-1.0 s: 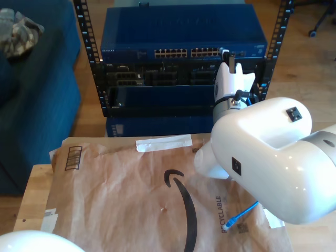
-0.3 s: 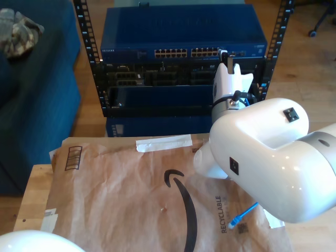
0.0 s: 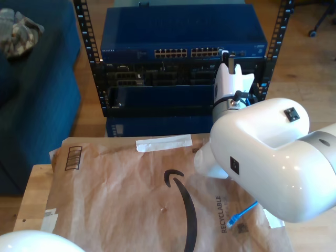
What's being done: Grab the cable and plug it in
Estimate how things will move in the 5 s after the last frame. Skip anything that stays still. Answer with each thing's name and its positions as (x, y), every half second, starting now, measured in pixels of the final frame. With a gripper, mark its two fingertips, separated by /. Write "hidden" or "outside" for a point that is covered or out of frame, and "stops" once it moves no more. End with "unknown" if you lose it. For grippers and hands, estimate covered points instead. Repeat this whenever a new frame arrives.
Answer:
robot's right gripper: (226, 56)/(225, 59) (225, 55)/(224, 58) (223, 58)/(223, 60) (223, 54)/(222, 57) (222, 56)/(221, 58) (223, 53)/(223, 56) (225, 53)/(223, 64) (243, 72)/(241, 88) (322, 78)/(326, 104) outside outside

